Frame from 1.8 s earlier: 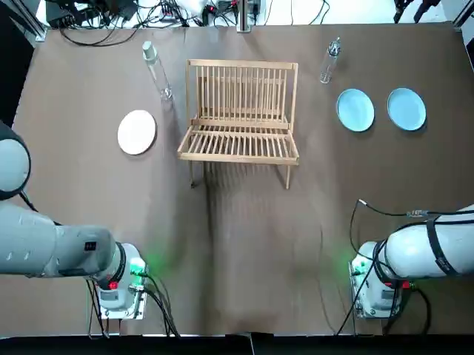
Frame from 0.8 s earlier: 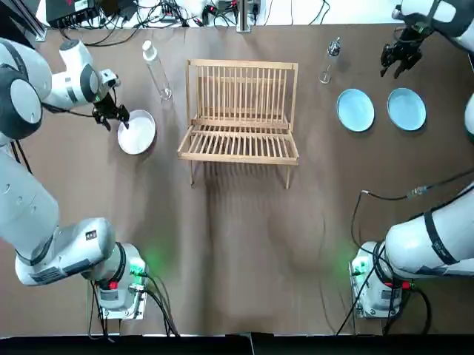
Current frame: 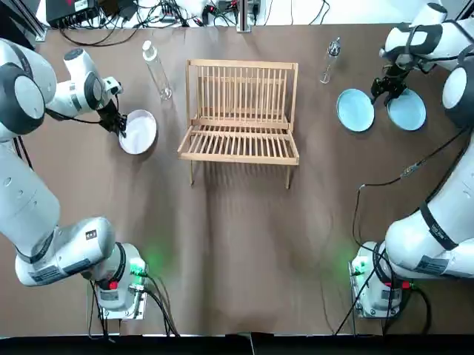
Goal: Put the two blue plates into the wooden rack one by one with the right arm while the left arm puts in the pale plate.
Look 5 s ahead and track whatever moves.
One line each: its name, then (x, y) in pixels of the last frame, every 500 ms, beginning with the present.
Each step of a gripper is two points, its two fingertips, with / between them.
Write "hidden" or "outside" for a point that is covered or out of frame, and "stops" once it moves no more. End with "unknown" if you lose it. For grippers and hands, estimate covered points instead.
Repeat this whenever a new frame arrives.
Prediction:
pale plate: (138, 132) (134, 126) (126, 116) (125, 92) (150, 93) (176, 95) (194, 107) (208, 119) (210, 126) (212, 132) (213, 135)
blue plate: (355, 110) (355, 110) (354, 111) (351, 116) (356, 102) (362, 89) (350, 97) (326, 107) (287, 128) (279, 133) (275, 137)
left gripper: (120, 137)/(125, 137) (115, 129)/(118, 129) (104, 118)/(108, 118) (102, 98)/(106, 97) (126, 100)/(129, 98) (150, 103)/(153, 101) (170, 114)/(172, 112) (185, 125)/(187, 122) (187, 132)/(190, 129) (188, 137)/(195, 133) (180, 129)/(195, 122)
right gripper: (372, 104)/(385, 105) (369, 112)/(378, 113) (370, 114)/(373, 114) (366, 117)/(369, 116) (375, 104)/(378, 103) (383, 91)/(386, 91) (374, 96)/(376, 97) (351, 107)/(353, 109) (308, 131)/(310, 132) (298, 136)/(301, 138) (291, 134)/(299, 140)

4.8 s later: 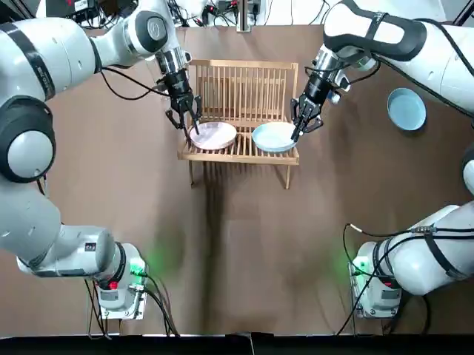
blue plate: (407, 109) (407, 109) (407, 109) (407, 109) (407, 109) (407, 109) (407, 109) (404, 109) (397, 109) (394, 103) (381, 103)
left gripper: (189, 141)/(199, 135) (167, 112)/(188, 102) (143, 76)/(167, 69) (125, 53)/(150, 54) (106, 32)/(132, 35) (98, 26)/(124, 28) (92, 27)/(119, 25) (93, 32)/(121, 30) stops
right gripper: (292, 138)/(295, 141) (294, 126)/(308, 136) (342, 92)/(364, 104) (375, 84)/(397, 94) (411, 91)/(431, 98) (420, 103)/(435, 110) (419, 111)/(430, 117) (415, 116)/(422, 120) (412, 113)/(415, 114) (408, 107)/(411, 107) (401, 104)/(404, 104)

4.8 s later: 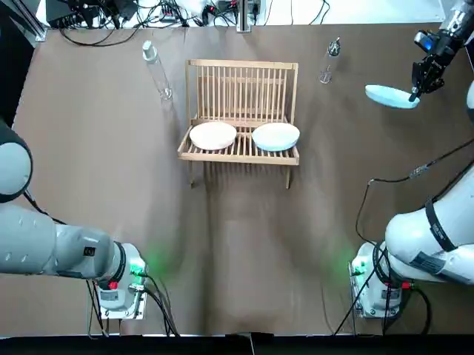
blue plate: (393, 96) (362, 114) (309, 119) (298, 124) (287, 128) (276, 132) stops
right gripper: (410, 100)/(413, 100) (386, 111)/(389, 111) (335, 115)/(335, 120) (320, 121)/(322, 125) (305, 127)/(308, 130) (292, 133)/(295, 135) (294, 123)/(302, 128) (318, 100)/(327, 105) (352, 75)/(362, 79) (362, 56)/(383, 64) (365, 35)/(390, 42)

